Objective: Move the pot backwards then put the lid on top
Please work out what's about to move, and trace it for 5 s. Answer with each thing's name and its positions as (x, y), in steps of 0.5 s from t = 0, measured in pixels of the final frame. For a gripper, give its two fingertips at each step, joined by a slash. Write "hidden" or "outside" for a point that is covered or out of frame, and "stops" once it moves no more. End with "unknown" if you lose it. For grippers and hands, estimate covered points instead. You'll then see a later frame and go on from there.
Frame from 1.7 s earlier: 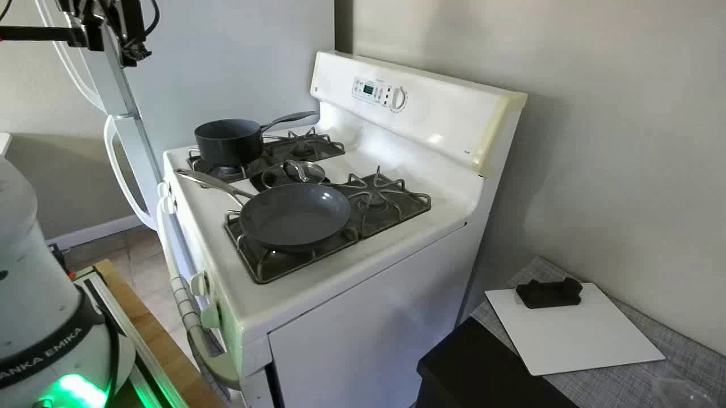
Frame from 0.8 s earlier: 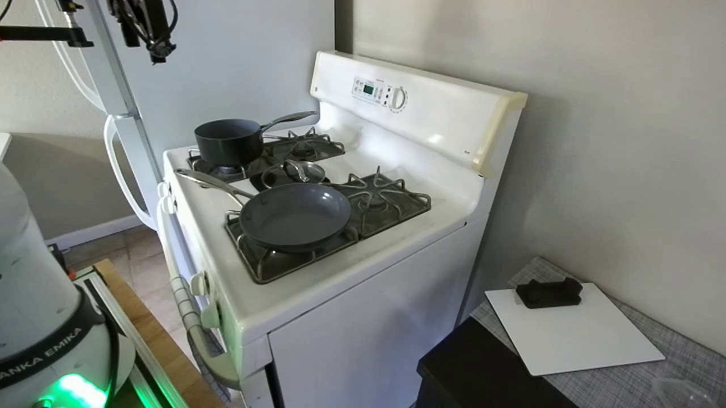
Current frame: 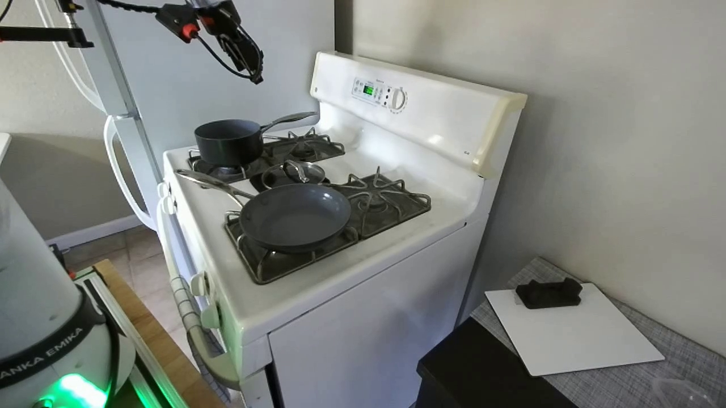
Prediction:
gripper: (260, 82)/(244, 71) (270, 93)/(255, 85) (270, 93)/(255, 84) (268, 103)/(254, 94) (277, 114)/(263, 107) (279, 123)/(268, 116) (279, 125)/(271, 120) (279, 128)/(273, 124) (279, 127)/(275, 124) stops

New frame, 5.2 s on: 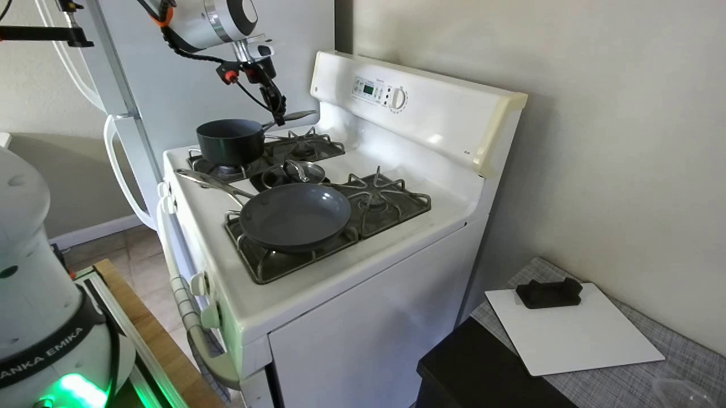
black saucepan: (237, 139) (244, 138) (251, 137) (258, 136) (265, 135) (271, 134) (276, 133) (280, 133) (283, 132) (287, 131) (294, 130)
gripper: (283, 124)/(281, 122) (287, 122)/(286, 121) (297, 122)/(296, 120) (303, 122)/(302, 121) (309, 123)/(309, 121) (315, 122)/(314, 121) (318, 122)/(318, 120) (323, 122)/(323, 120) (323, 122)/(323, 120) (330, 123)/(331, 121) (333, 123)/(334, 121)

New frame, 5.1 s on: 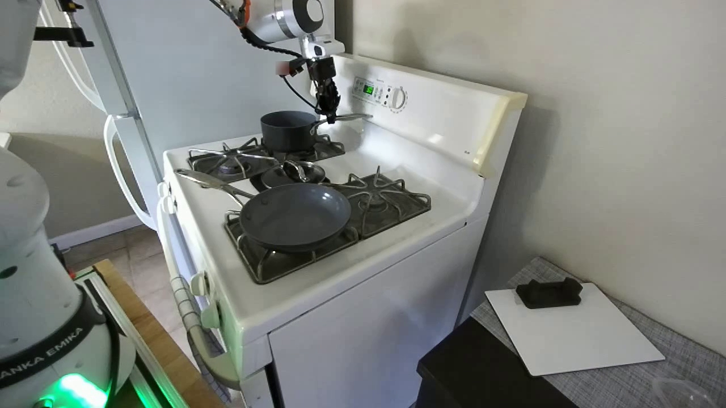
gripper: (333, 123)/(335, 121) (333, 122)/(335, 120) (334, 120)/(337, 117) (334, 105)/(338, 95) (329, 105)/(323, 97) (326, 111)/(309, 107) (321, 131)/(296, 129) (320, 130)/(293, 130) (317, 141)/(285, 144) (308, 153)/(276, 157) (297, 161)/(276, 165)

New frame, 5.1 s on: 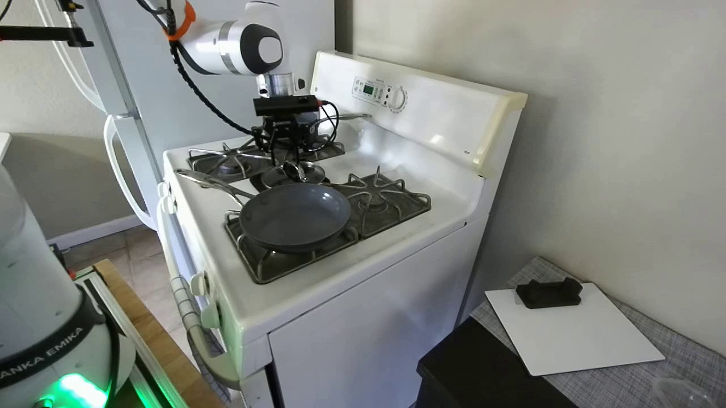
glass lid with metal handle: (293, 175) (293, 175) (292, 175) (292, 176) (292, 176) (292, 176) (292, 176) (293, 176) (295, 176) (297, 170) (295, 154)
gripper: (297, 162)/(276, 165) (301, 160)/(273, 165) (297, 167)/(285, 169) (296, 167)/(290, 168) (295, 167)/(291, 168) (301, 165)/(286, 168) (307, 166)/(280, 169) (298, 170)/(292, 171) (294, 172)/(293, 172) (295, 168)/(295, 168) (296, 154)/(296, 154)

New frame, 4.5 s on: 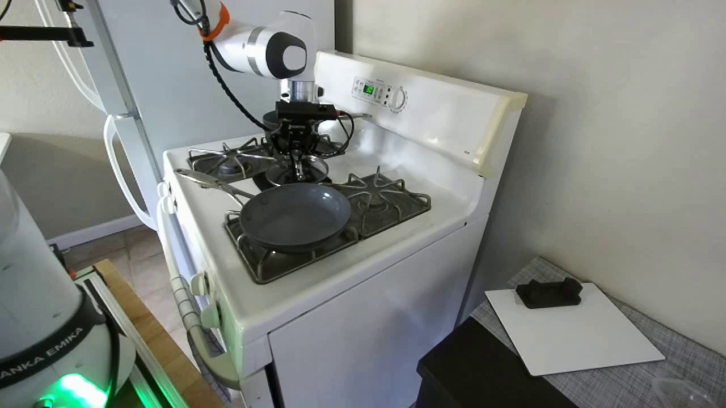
glass lid with metal handle: (297, 170) (295, 153) (292, 135) (289, 118) (286, 104) (284, 102) (288, 108) (289, 110) stops
gripper: (296, 167)/(295, 167) (296, 152)/(296, 152) (292, 134)/(292, 134) (287, 113)/(287, 113) (284, 98)/(283, 98) (284, 98)/(283, 98) (287, 103)/(287, 103) (289, 105)/(288, 105) (290, 108)/(290, 108) stops

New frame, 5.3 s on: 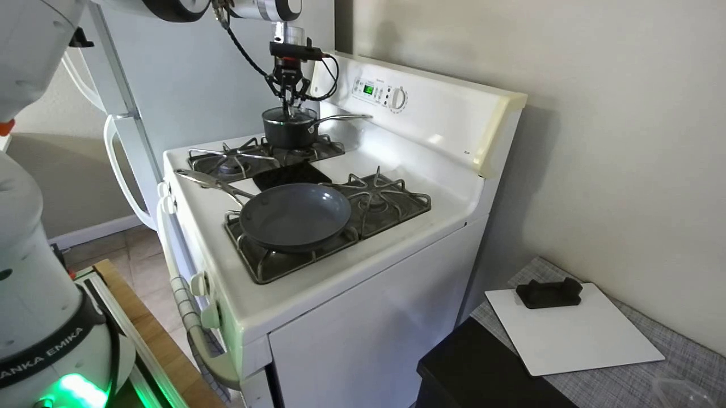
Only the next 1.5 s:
gripper: (291, 110)/(287, 110) (300, 91)/(278, 91) (300, 62)/(270, 63) (302, 59)/(271, 61)

